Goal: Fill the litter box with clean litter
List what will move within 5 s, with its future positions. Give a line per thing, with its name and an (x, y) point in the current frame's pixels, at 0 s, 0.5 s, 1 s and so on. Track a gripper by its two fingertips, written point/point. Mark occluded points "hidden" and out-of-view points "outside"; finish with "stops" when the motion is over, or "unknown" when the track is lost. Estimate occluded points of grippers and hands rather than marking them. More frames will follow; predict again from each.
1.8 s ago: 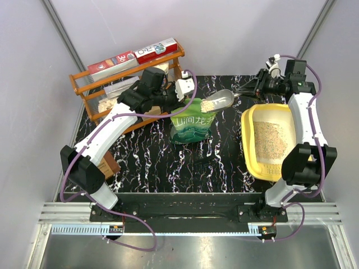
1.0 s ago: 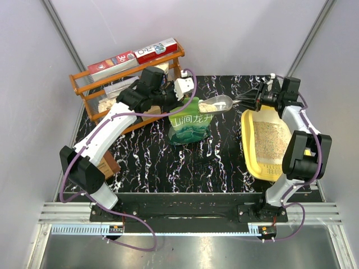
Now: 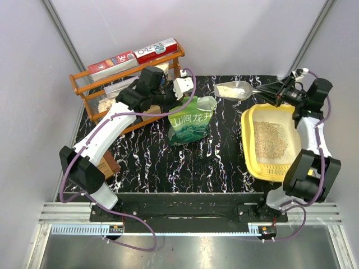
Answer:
metal scoop: (237, 91) (254, 103) (271, 115) (288, 127) (297, 134) (284, 94) (247, 93) (220, 96) (213, 104) (206, 112) (201, 116)
robot's left gripper: (182, 103)/(182, 103) (184, 105)/(184, 105) (185, 106)/(185, 106) (186, 109)/(186, 109) (187, 111)/(187, 111) (189, 113)/(189, 113) (185, 110)/(185, 110) stops
robot's right gripper: (257, 88)/(256, 91) (283, 100)/(282, 103) (291, 116)/(291, 119) (305, 125)/(308, 129) (312, 134)/(317, 136) (299, 88)/(304, 88) (245, 79)/(247, 77) (231, 87)/(233, 84) (215, 94)/(217, 91) (207, 106)/(211, 105) (204, 111)/(207, 110)

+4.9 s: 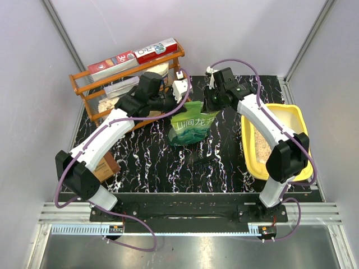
metal scoop: (202, 116) (195, 119) (201, 112) (207, 111) (211, 111) (212, 110) (214, 111) (215, 111) (216, 112) (217, 109) (225, 100)
robot's right gripper: (204, 110)/(208, 110) (201, 113)/(204, 114) (211, 102)/(213, 104) (221, 104)/(222, 106) (227, 102)/(228, 104) (226, 101)/(229, 102) (226, 101)/(228, 102) (232, 104)/(233, 106) (234, 107)/(233, 109) (236, 105)/(235, 108) (241, 92)/(240, 94)

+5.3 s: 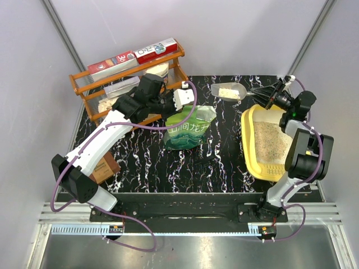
metal scoop: (232, 92) (256, 95) (277, 108) (288, 125) (301, 129) (289, 118) (246, 102) (219, 106) (211, 114) (206, 118) (202, 120)
robot's left gripper: (181, 111)/(181, 111) (183, 112)/(183, 112) (184, 114)/(184, 114) stops
robot's right gripper: (251, 90)/(249, 93) (277, 95)/(276, 97) (297, 113)/(297, 115) (305, 125)/(307, 128) (316, 126)/(320, 129) (314, 114)/(318, 115) (261, 89)/(265, 88) (234, 95)/(236, 94) (221, 104)/(223, 101) (209, 111)/(212, 110) (204, 115)/(207, 114)

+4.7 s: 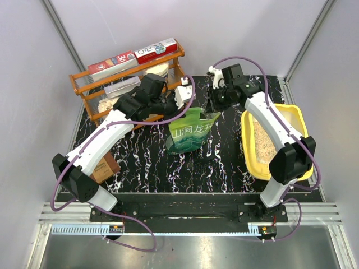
metal scoop: (204, 118) (200, 121) (198, 122) (203, 117) (210, 114) (214, 114) (217, 113) (219, 112) (222, 111) (242, 107) (267, 107)
robot's right gripper: (207, 112)/(210, 111) (203, 117)/(206, 116) (198, 121)/(201, 121) (210, 109)/(212, 111) (222, 107)/(223, 109) (231, 104)/(232, 107) (233, 109)/(234, 112) (235, 108)/(235, 111) (240, 105)/(239, 108) (258, 104)/(257, 106) (288, 107)/(286, 109)

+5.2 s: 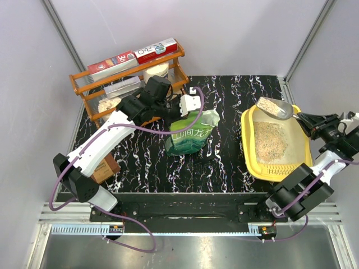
metal scoop: (278, 109) (291, 134) (301, 145) (302, 140) (260, 113) (230, 108) (215, 116) (205, 123) (201, 125) (199, 124) (199, 122)
robot's right gripper: (299, 114)/(298, 116) (306, 135)/(307, 138) (317, 143)/(320, 146) (316, 137)/(320, 140) (279, 102)/(281, 103) (246, 98)/(248, 98) (229, 106)/(231, 104) (211, 115)/(214, 114) (203, 121)/(207, 121) (197, 126)/(200, 126) (209, 114)/(210, 116)

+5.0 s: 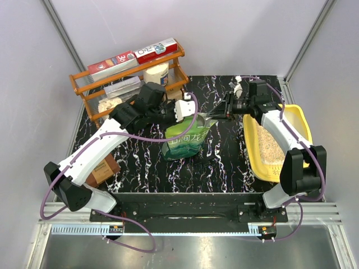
metal scoop: (198, 122) (209, 118) (207, 120) (209, 120) (212, 119) (215, 116) (218, 115) (227, 112) (251, 109) (277, 115) (291, 128)
robot's right gripper: (208, 115)/(209, 117) (223, 110)/(224, 112) (220, 112)/(221, 114) (226, 110)/(228, 112) (230, 109)/(231, 111) (232, 108)/(233, 110) (236, 109)/(236, 111) (243, 107)/(243, 109) (272, 107)/(272, 109) (303, 116)/(302, 118) (314, 129)/(316, 132)

